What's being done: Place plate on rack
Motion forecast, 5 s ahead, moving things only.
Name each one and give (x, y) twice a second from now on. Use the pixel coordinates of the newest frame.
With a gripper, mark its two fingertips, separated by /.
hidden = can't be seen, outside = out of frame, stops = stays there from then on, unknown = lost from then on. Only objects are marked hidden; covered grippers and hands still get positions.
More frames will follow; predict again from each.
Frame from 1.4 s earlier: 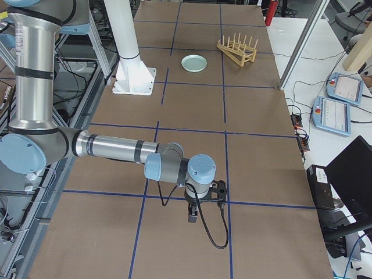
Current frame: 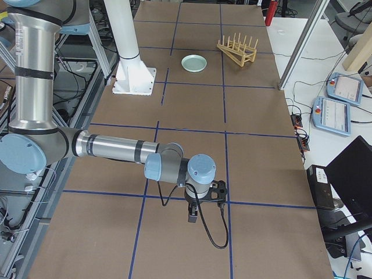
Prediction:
pale green plate: (194, 63) (194, 63) (194, 63) (194, 63) (194, 63) (194, 63) (193, 63) (193, 62) (193, 62) (195, 56) (204, 38)
robot's left gripper: (219, 3)/(219, 7) (217, 17)/(218, 22) (202, 40)/(205, 47) (195, 61)/(197, 68) (194, 67)/(196, 75) (194, 69)/(196, 76) (195, 70)/(196, 76) (194, 71)/(195, 76) (195, 73)/(195, 74) (194, 65)/(194, 65) (208, 39)/(209, 39)

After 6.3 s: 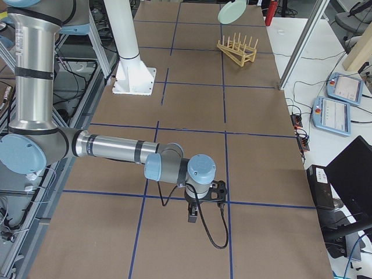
pale green plate: (232, 11) (243, 14) (253, 17) (253, 20) (252, 25) (251, 29) (250, 33) (250, 35) (249, 37) (246, 40) (247, 40)
robot's left gripper: (240, 9)/(240, 9) (248, 9)/(249, 8) (253, 8)/(254, 8) (254, 15)/(254, 15) (254, 19)/(254, 19) (253, 23)/(253, 22) (251, 27)/(251, 27) (251, 29)/(251, 29) (251, 30)/(252, 28) (248, 31)/(252, 23) (249, 31)/(252, 23)

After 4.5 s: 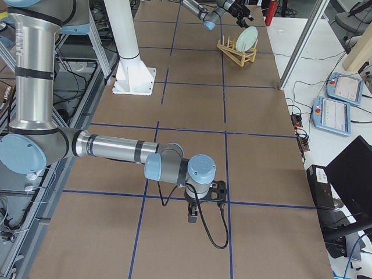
robot's left gripper: (248, 31)/(252, 23) (248, 31)/(252, 23) (248, 26)/(249, 22) (239, 11)/(238, 11) outside/(232, 3) outside/(223, 5) (218, 1)/(216, 7) (213, 1)/(212, 5) outside/(211, 1) stops

